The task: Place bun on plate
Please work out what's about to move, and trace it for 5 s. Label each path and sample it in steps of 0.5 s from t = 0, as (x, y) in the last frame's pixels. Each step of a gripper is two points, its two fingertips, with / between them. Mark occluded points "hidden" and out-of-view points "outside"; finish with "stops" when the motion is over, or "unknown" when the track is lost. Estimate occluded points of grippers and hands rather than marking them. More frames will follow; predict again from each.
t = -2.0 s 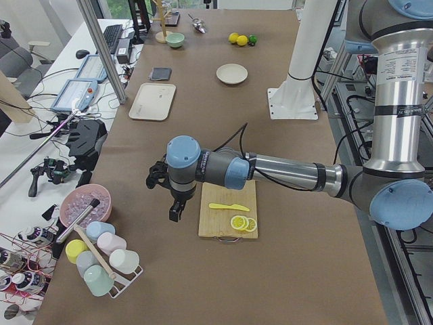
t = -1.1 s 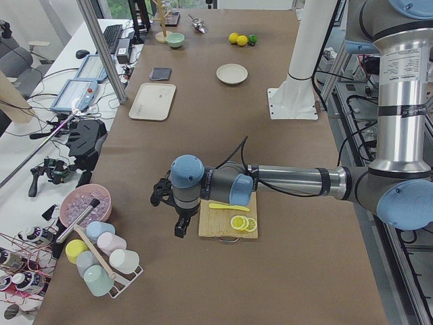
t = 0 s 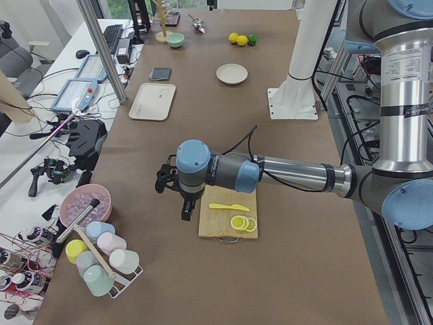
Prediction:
left gripper: (185, 221)/(187, 218) (186, 226)/(188, 223) (187, 232)/(189, 229) (189, 232)/(190, 229) (191, 218)/(192, 215) (192, 206)/(194, 203) (193, 197)/(194, 194) (194, 192)/(194, 189) stops
right gripper: (211, 11)/(211, 9) (211, 11)/(211, 10) (211, 11)/(211, 10) (211, 15)/(211, 13) (211, 27)/(211, 25) (215, 41)/(215, 39) (224, 58)/(224, 56) (229, 68)/(229, 66) stops

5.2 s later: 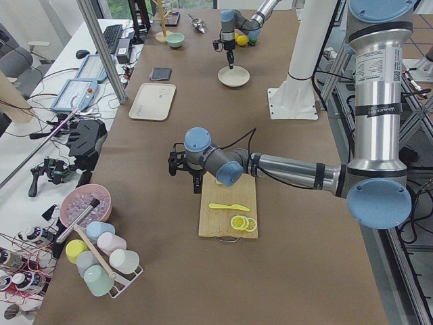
round cream plate: (233, 77) (229, 81) (224, 86) (220, 91) (218, 94) stops
small pale bun: (222, 179) (223, 179) (223, 179) (223, 179) (222, 179) (221, 177) (213, 156) (211, 131) (213, 108) (216, 100) (218, 96)
left gripper: (198, 194)/(198, 191) (207, 192)/(206, 188) (216, 191)/(215, 185) (224, 189)/(221, 183) (227, 187)/(223, 180) (226, 183)/(221, 177) (218, 162)/(214, 156) (216, 135)/(211, 130) (217, 110)/(212, 106) (219, 101)/(219, 98) (221, 97)/(223, 94)
right gripper: (231, 69)/(231, 67) (227, 74)/(227, 71) (223, 78)/(223, 76) (219, 82)/(219, 80) (217, 83)/(217, 81) (214, 79)/(214, 76) (209, 58)/(209, 56) (209, 46)/(209, 44) (211, 38)/(211, 36) (212, 36)/(212, 34) (213, 35)/(213, 33)

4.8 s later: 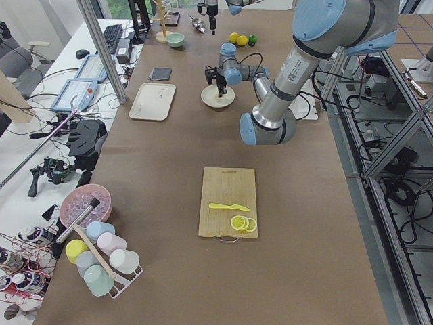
left gripper: (221, 97)/(223, 93) (221, 98)/(224, 95) (220, 100)/(224, 97) (217, 100)/(221, 96) (198, 126)/(199, 123) (174, 162)/(171, 159) (161, 204)/(161, 201) (161, 234)/(165, 231) (165, 241)/(170, 237) (169, 249)/(175, 244) (170, 250)/(176, 244)
right gripper: (213, 35)/(213, 32) (213, 35)/(213, 33) (213, 36)/(213, 34) (210, 33)/(210, 31) (208, 28)/(208, 26) (207, 21)/(207, 19) (206, 16)/(206, 14) (206, 14)/(206, 12) outside outside outside

